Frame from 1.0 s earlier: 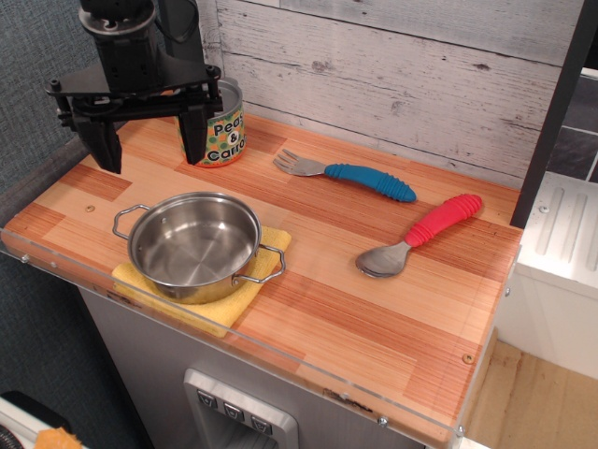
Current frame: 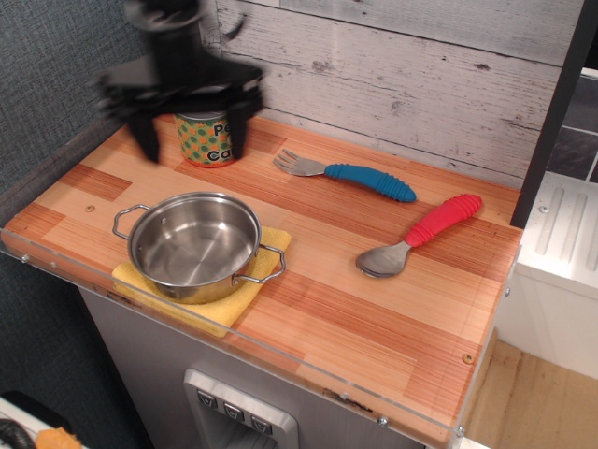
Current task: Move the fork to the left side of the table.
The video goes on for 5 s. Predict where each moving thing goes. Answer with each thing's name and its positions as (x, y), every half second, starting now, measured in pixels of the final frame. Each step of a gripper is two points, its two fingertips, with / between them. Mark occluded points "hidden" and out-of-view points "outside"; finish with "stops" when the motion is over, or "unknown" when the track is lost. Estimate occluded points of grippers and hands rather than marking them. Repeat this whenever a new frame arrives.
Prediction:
blue-handled fork: (345, 176) (345, 176) (345, 176) (345, 176) (345, 176) (343, 176) (342, 177) (339, 157) (328, 130) (244, 139) (163, 159)
black robot gripper: (152, 162)/(237, 157) (250, 151)/(319, 136) (343, 153)/(388, 122) (358, 178)/(397, 142) (352, 197)/(385, 164) (356, 199)/(382, 172) (361, 201)/(378, 181) (345, 181)/(372, 165) (316, 156)/(355, 147) (216, 166)/(254, 173) (126, 181)/(163, 195)

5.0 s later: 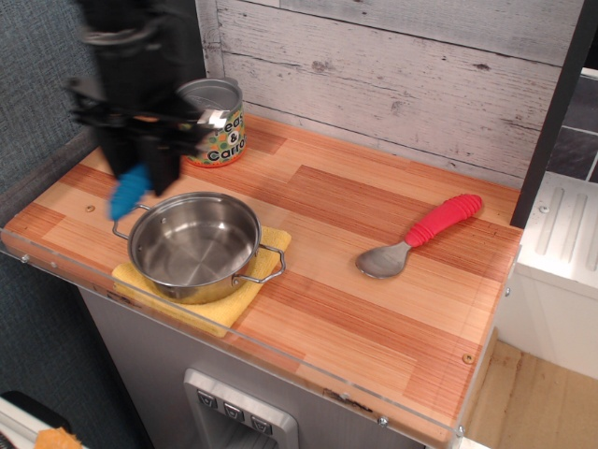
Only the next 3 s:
blue-handled fork: (163, 159) (99, 156) (90, 167) (98, 174) (96, 191) (96, 196) (99, 201)
black robot gripper: (126, 181)/(163, 195) (58, 177)/(93, 190) (50, 184)/(81, 199) (59, 192)/(89, 207) (58, 209)/(87, 223) (58, 213)/(86, 227) (60, 220)/(100, 236)

